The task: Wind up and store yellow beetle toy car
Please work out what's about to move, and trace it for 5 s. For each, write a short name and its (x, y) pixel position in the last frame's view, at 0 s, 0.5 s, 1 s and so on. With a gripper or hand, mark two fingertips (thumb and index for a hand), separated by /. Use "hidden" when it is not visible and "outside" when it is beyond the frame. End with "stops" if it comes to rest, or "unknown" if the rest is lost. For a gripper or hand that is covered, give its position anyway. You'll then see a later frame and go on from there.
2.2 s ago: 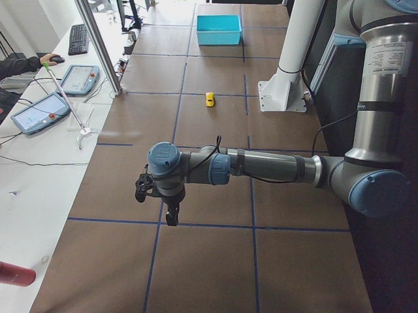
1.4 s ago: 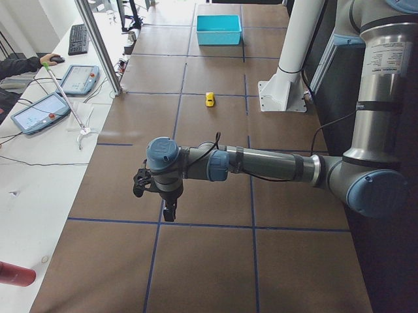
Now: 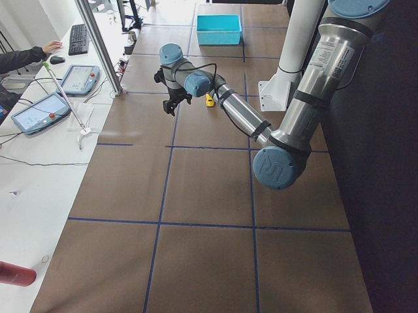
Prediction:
human hand: (59, 48)/(63, 44) (66, 42)/(71, 39) (73, 37)/(79, 34) (75, 34)/(82, 31) (65, 35)/(72, 32) (58, 50)/(65, 44) (52, 63)/(59, 55) (52, 63)/(59, 55) (52, 63)/(59, 55) (54, 59)/(61, 53) (58, 52)/(65, 46)
robot's left gripper: (173, 116)/(187, 105) (191, 90)/(205, 82) (191, 76)/(206, 70) (194, 71)/(210, 70) (199, 78)/(213, 79) (199, 88)/(213, 90) (200, 93)/(214, 94) (202, 93)/(217, 94) (205, 95)/(219, 95) (208, 95)/(216, 96) (203, 90)/(211, 90)

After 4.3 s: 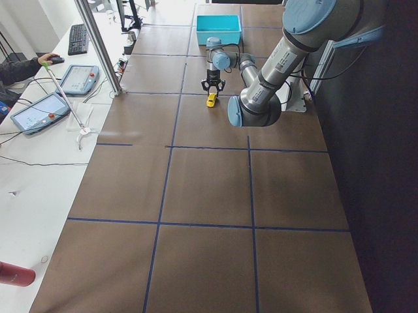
yellow beetle toy car: (212, 100) (208, 95) (204, 91) (203, 90) (202, 89) (202, 90) (202, 91) (202, 92) (202, 93) (202, 95) (202, 97)
human hand: (52, 63)/(59, 55) (56, 55)/(64, 49) (61, 48)/(68, 43) (65, 46)/(72, 40) (64, 47)/(70, 41) (45, 58)/(50, 53) (30, 66)/(34, 63) outside outside outside outside
robot's left gripper: (208, 96)/(217, 96) (206, 93)/(214, 93) (200, 85)/(208, 86) (197, 83)/(205, 83) (198, 85)/(206, 84) (199, 85)/(206, 85) (198, 86)/(206, 86) (198, 87)/(206, 87) (198, 89)/(206, 88) (198, 91)/(206, 90) (198, 93)/(206, 93)

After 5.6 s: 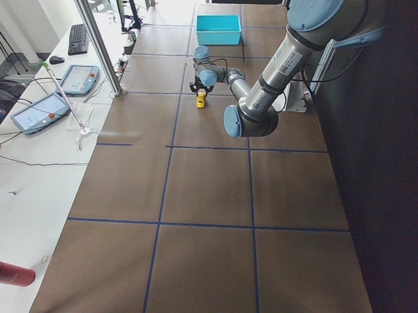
yellow beetle toy car: (201, 100) (201, 101) (201, 103) (201, 105) (201, 106) (202, 106) (203, 98) (206, 84) (210, 65) (211, 62) (211, 61)
robot's left gripper: (197, 96)/(205, 96) (197, 97)/(205, 97) (198, 98)/(205, 99) (198, 101)/(206, 101) (198, 102)/(206, 102) (198, 103)/(206, 103) (194, 102)/(208, 103) (192, 102)/(207, 103) (192, 101)/(207, 101) (189, 99)/(204, 99) (171, 105)/(188, 104)

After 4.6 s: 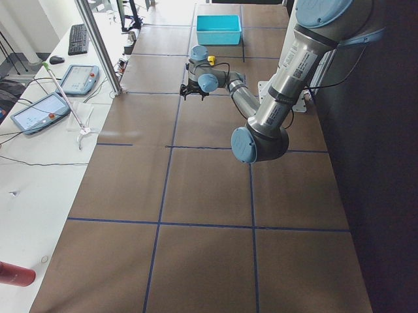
robot's left gripper: (186, 100)/(201, 100) (166, 109)/(183, 107) (143, 127)/(162, 122) (145, 146)/(161, 136) (155, 188)/(166, 170) (169, 223)/(174, 200) (173, 232)/(177, 208) stops
robot's right gripper: (212, 1)/outside (211, 1)/outside (211, 2)/outside (211, 4)/outside (210, 9)/(206, 4) (211, 24)/(203, 19) (219, 36)/(208, 32) (221, 50)/(209, 48) (219, 55)/(206, 53) (216, 57)/(204, 56) (215, 59)/(203, 58)

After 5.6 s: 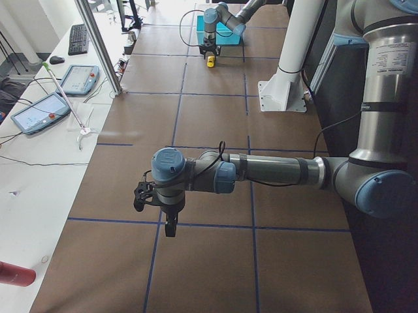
yellow beetle toy car: (211, 61) (210, 57) (210, 48) (212, 25) (217, 21) (218, 24) (219, 28) (218, 30) (218, 31) hidden hidden
robot's right gripper: (215, 60)/(204, 59) (213, 60)/(207, 60) (212, 49)/(206, 49) (214, 25)/(208, 25) (219, 18)/(213, 19) (218, 24)/(212, 24) (220, 28)/(215, 28) (220, 30)/(215, 30) (220, 31)/(215, 31) (223, 29)/(212, 30) (221, 21)/(210, 21)

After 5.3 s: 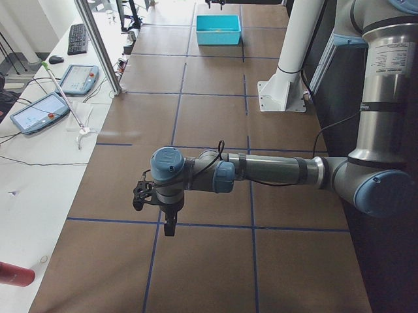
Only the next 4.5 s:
robot's right gripper: (220, 10)/(209, 9) outside outside outside outside outside stops

